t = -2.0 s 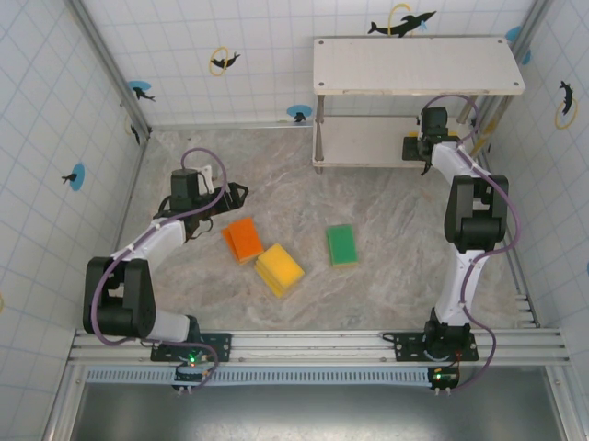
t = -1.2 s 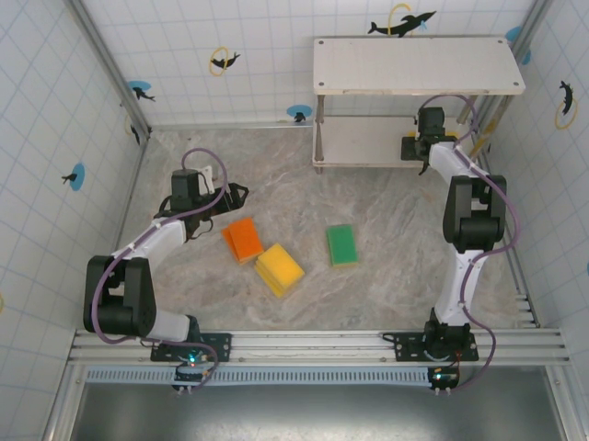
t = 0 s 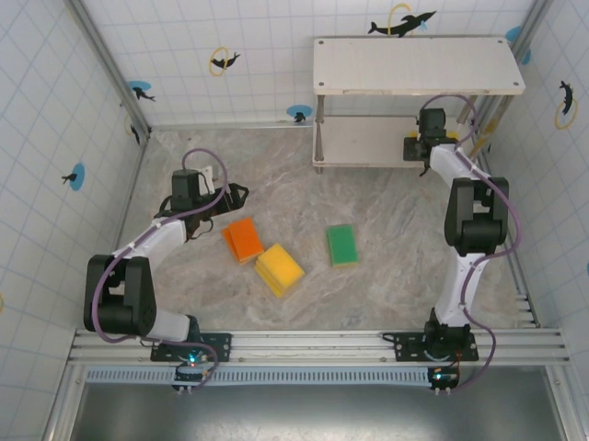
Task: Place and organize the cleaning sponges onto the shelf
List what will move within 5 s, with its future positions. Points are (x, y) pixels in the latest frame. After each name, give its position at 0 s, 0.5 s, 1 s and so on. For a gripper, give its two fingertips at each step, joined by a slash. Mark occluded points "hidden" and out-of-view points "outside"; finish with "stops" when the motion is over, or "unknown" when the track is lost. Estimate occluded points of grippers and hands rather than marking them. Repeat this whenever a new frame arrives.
robot's left gripper: (223, 198)/(247, 191) (225, 199)/(248, 191) (223, 194)/(246, 186) (218, 197)/(241, 187) (214, 201)/(237, 189) (201, 211)/(220, 195) (196, 214)/(213, 196) (196, 214)/(214, 197) stops
robot's right gripper: (411, 149)/(435, 148) (401, 148)/(428, 146) (360, 163)/(390, 155) (311, 208)/(337, 196) (275, 228)/(299, 214) (247, 224)/(273, 213) (229, 236)/(257, 225) (233, 240)/(261, 230) (233, 242)/(260, 231) (236, 245)/(262, 233) (239, 247)/(261, 236)

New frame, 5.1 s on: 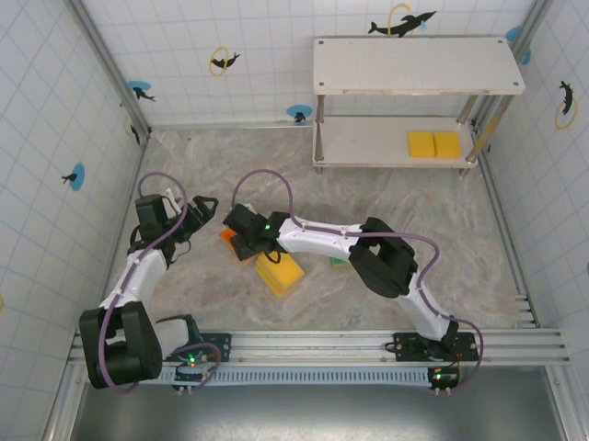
orange sponge: (245, 239) (245, 238) (252, 233) (257, 228) (265, 224) (278, 218) (289, 213) (303, 205) (338, 192) (367, 178) (382, 158)
orange sponge: (240, 243) (240, 241) (247, 235) (252, 230) (262, 225) (274, 220) (284, 217) stops
orange sponge: (240, 244) (240, 243) (247, 237) (252, 232) (262, 227) (274, 222) (284, 219) stops
robot's left gripper: (198, 218)/(216, 201) (198, 218)/(216, 201) (200, 219)/(217, 202) (206, 223)/(221, 206) (215, 223)/(230, 207) (227, 221)/(242, 205) (228, 219)/(243, 203) (230, 219)/(245, 203) (230, 216)/(245, 201) stops
robot's right gripper: (240, 246)/(260, 236) (242, 244)/(258, 236) (249, 237)/(264, 230) (255, 230)/(270, 224) (265, 224)/(280, 219) (274, 222)/(290, 216) (283, 219)/(301, 213) (290, 214)/(308, 208) (332, 203)/(351, 201) (363, 183)/(383, 182) (386, 159)/(406, 159)

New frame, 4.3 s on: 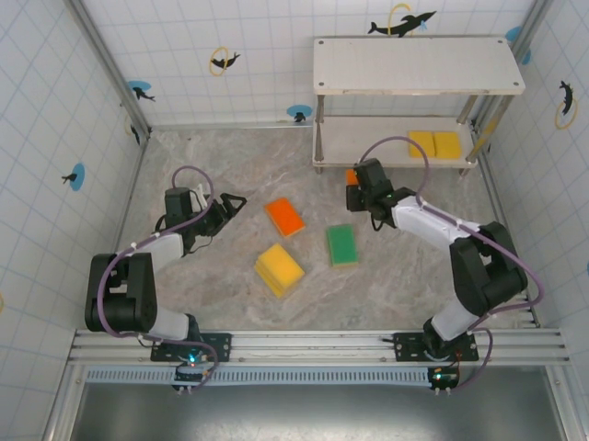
orange sponge: (361, 186) (376, 166) (391, 147) (394, 138) (395, 136) (398, 134) (397, 135) (395, 138) (393, 141) stops
robot's right gripper: (350, 194)/(370, 192) (380, 172)/(401, 173) (385, 149)/(405, 149) (382, 145)/(401, 145) (382, 141)/(401, 142) (386, 142)/(405, 144) (383, 144)/(403, 145) (384, 141)/(404, 142) (382, 146)/(403, 146) (381, 145)/(404, 146) (382, 142)/(407, 143)

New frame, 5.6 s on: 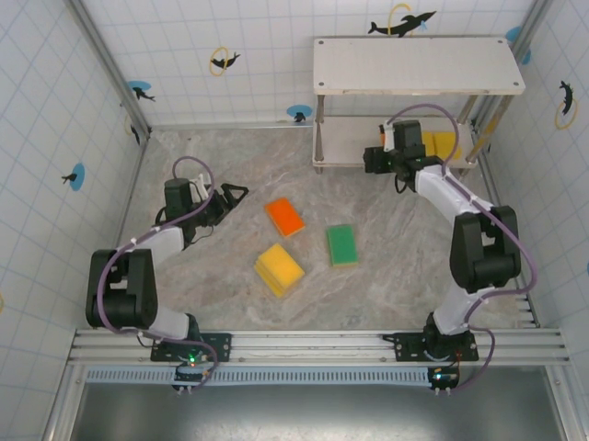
robot's left gripper: (233, 205)/(247, 190) (233, 211)/(247, 196) (234, 214)/(248, 199) stops
robot's right gripper: (365, 156)/(392, 153) (322, 190)/(348, 180) (293, 223)/(317, 209) (283, 227)/(306, 214) (275, 226)/(297, 213) (277, 229)/(299, 216) (277, 229)/(300, 216) (276, 230)/(300, 216) (275, 227)/(299, 213) stops

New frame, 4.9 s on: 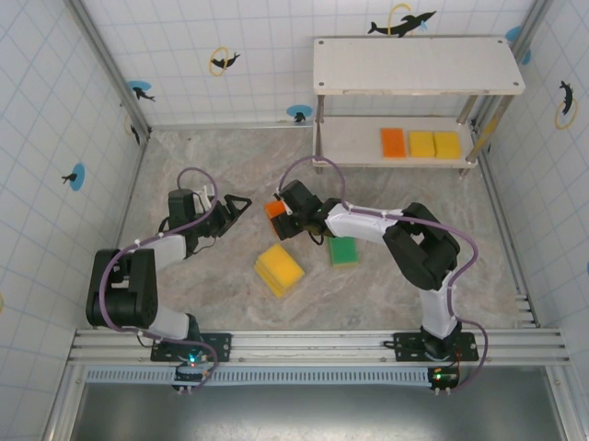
orange sponge: (282, 217) (282, 217) (282, 217) (282, 216) (289, 212) (304, 202) (324, 189) (349, 167) (356, 156) (363, 144) (367, 140)
robot's right gripper: (276, 225)/(299, 213) (276, 226)/(299, 214) (278, 229)/(300, 217) (279, 229)/(300, 218) (286, 225)/(305, 216) (297, 219)/(315, 211) (316, 200)/(335, 196) (340, 178)/(359, 177) (348, 150)/(368, 151) (351, 145)/(371, 146) (358, 147)/(377, 149)

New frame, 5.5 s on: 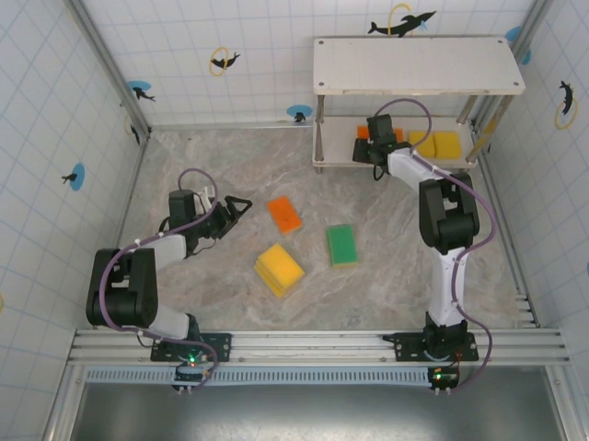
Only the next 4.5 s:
robot's right gripper: (358, 149)/(377, 151) (357, 149)/(377, 151) (358, 148)/(378, 151) (356, 148)/(378, 151) (356, 148)/(377, 150) (357, 149)/(380, 151) (346, 162)/(371, 161) (293, 199)/(317, 190) (279, 222)/(305, 211) (274, 224)/(300, 214)

